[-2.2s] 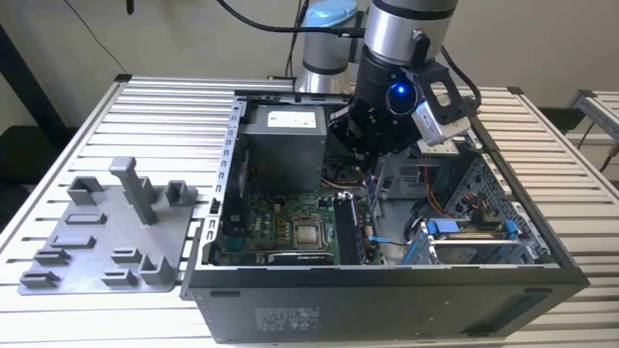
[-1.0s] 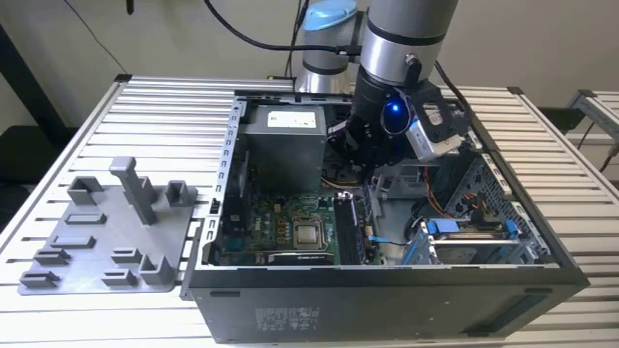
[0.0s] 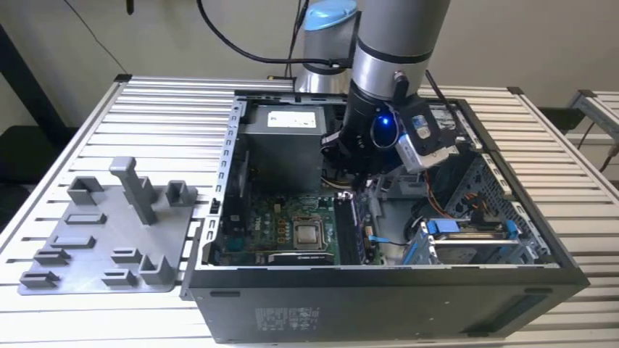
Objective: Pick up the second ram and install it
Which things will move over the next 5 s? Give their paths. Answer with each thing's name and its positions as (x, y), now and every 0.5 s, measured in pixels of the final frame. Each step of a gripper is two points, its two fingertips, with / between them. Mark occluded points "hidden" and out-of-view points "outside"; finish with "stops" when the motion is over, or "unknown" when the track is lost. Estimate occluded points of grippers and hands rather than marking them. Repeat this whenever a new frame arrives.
RAM stick: (360, 221) (358, 224) (357, 226) (357, 227) (356, 229) (354, 230) (350, 231) (348, 233) stops
gripper: (359, 185)/(357, 185) (358, 188)/(355, 188) (357, 191)/(354, 191) (356, 193)/(353, 193) (355, 195)/(353, 195) (354, 197)/(351, 197) (350, 201)/(348, 201) (348, 207)/(345, 207) (348, 213)/(346, 213) stops

